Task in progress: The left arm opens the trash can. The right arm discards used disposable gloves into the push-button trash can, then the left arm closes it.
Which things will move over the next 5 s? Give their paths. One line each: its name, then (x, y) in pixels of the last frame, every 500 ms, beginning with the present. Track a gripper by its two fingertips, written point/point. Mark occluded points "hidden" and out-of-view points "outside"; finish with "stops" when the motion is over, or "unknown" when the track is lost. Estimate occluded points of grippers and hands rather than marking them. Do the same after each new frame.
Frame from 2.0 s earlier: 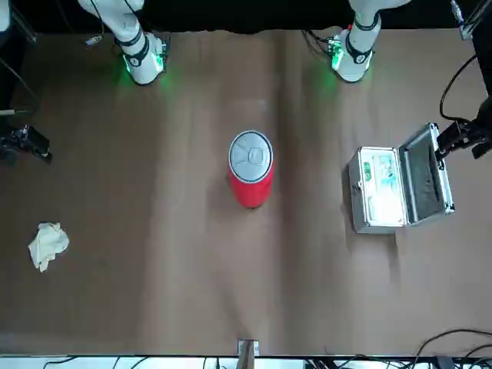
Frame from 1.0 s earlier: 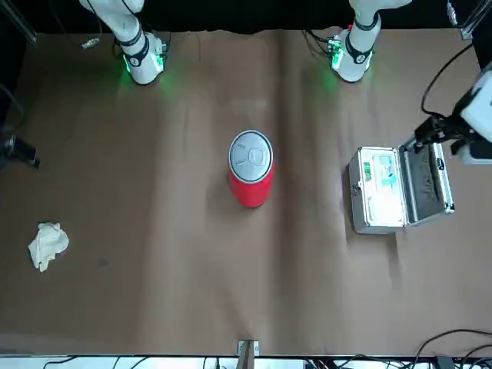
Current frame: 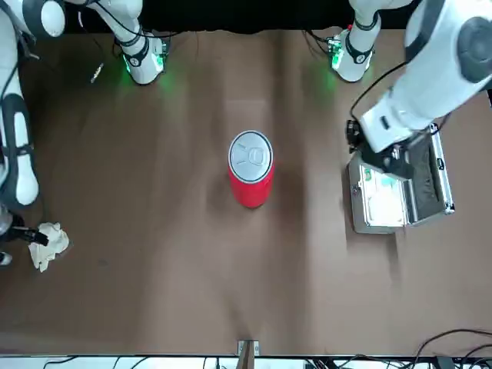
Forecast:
white disposable gloves: (48, 244) (48, 244) (48, 245) (48, 245) (48, 247) (47, 243) (49, 227) (66, 199) (97, 181) (128, 172) (145, 166)
left gripper: (45, 244)/(48, 239) (53, 248)/(55, 241) (48, 246)/(51, 240) (50, 250)/(53, 244) (49, 251)/(51, 246) (46, 247)/(48, 242) (45, 232)/(46, 227) (62, 205)/(63, 199) (94, 187)/(94, 181) (126, 177)/(126, 171) (143, 171)/(143, 165)
right gripper: (351, 152)/(349, 148) (312, 153)/(310, 148) (268, 151)/(266, 146) (243, 152)/(240, 148) (237, 156)/(235, 152) (236, 156)/(234, 152) (237, 157)/(235, 152) (237, 157)/(235, 153) (237, 158)/(235, 154) (238, 155)/(236, 150) (241, 145)/(239, 141)

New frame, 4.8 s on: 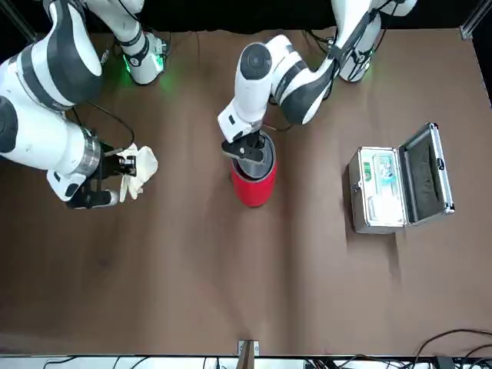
white disposable gloves: (138, 169) (155, 162) (191, 156) (227, 155) (237, 154) (240, 153) (242, 154) (243, 155) stops
left gripper: (135, 174)/(135, 168) (153, 166)/(153, 160) (191, 160)/(191, 155) (231, 157)/(231, 152) (242, 157)/(242, 152) (245, 158)/(245, 153) (248, 160)/(248, 155) (248, 164)/(248, 160) (251, 166)/(251, 162) (252, 164)/(252, 160) (253, 163)/(253, 158)
right gripper: (238, 148)/(236, 144) (246, 140)/(244, 136) (274, 141)/(271, 136) (303, 146)/(300, 141) (333, 143)/(331, 138) (365, 139)/(362, 134) (386, 138)/(384, 132) (392, 141)/(390, 136) (392, 144)/(389, 138) (396, 150)/(394, 145) (403, 158)/(401, 152)

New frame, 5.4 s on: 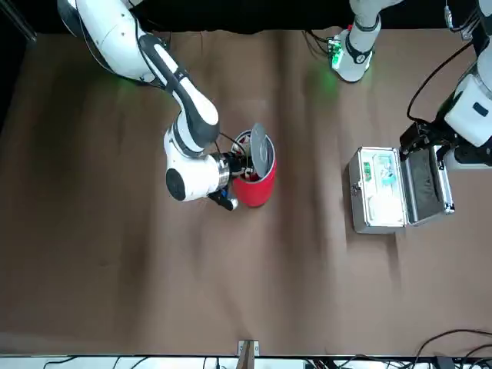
left gripper: (254, 166)/(254, 161) (257, 171)/(256, 161) (259, 173)/(257, 160) (255, 173)/(256, 159) (236, 183)/(241, 168) (196, 203)/(202, 190) (127, 208)/(130, 201) (70, 196)/(73, 189) (48, 186)/(50, 179) (40, 179)/(43, 173) (40, 170)/(43, 163)
right gripper: (404, 160)/(401, 155) (402, 162)/(400, 156) (403, 163)/(401, 158) (401, 163)/(399, 158) (387, 158)/(385, 153) (354, 155)/(351, 149) (311, 150)/(309, 145) (282, 151)/(280, 145) (264, 151)/(262, 146) (256, 148)/(254, 143) (255, 141)/(253, 136)

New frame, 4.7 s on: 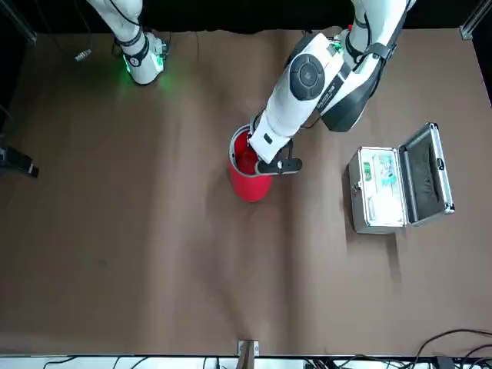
left gripper: (36, 177)/(38, 170) (44, 163)/(47, 156) (43, 158)/(45, 151) (42, 158)/(45, 152) (43, 158)/(46, 152) (44, 158)/(48, 151) (44, 160)/(47, 153) (45, 160)/(48, 153) (46, 160)/(49, 153) stops
right gripper: (254, 145)/(253, 140) (255, 138)/(254, 133) (248, 139)/(247, 134) (241, 143)/(239, 138) (236, 147)/(235, 142) (233, 150)/(232, 146) stops

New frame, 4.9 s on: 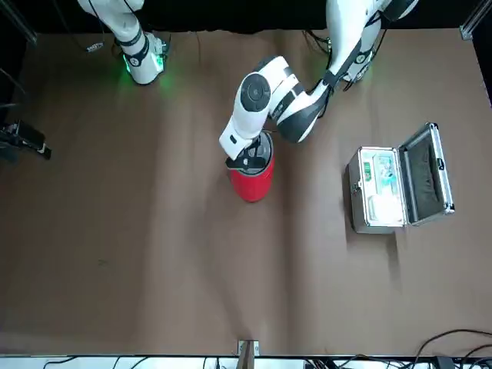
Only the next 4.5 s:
left gripper: (48, 158)/(51, 151) (48, 157)/(51, 150) (41, 153)/(44, 146) (39, 151)/(42, 144) (36, 152)/(39, 145) (34, 155)/(37, 149) stops
right gripper: (235, 153)/(234, 148) (235, 150)/(234, 145) (239, 142)/(236, 138) (264, 148)/(261, 143) (310, 167)/(308, 162) (358, 185)/(355, 179) (391, 178)/(387, 172) (411, 154)/(409, 149) (415, 139)/(413, 133) (416, 140)/(414, 134)

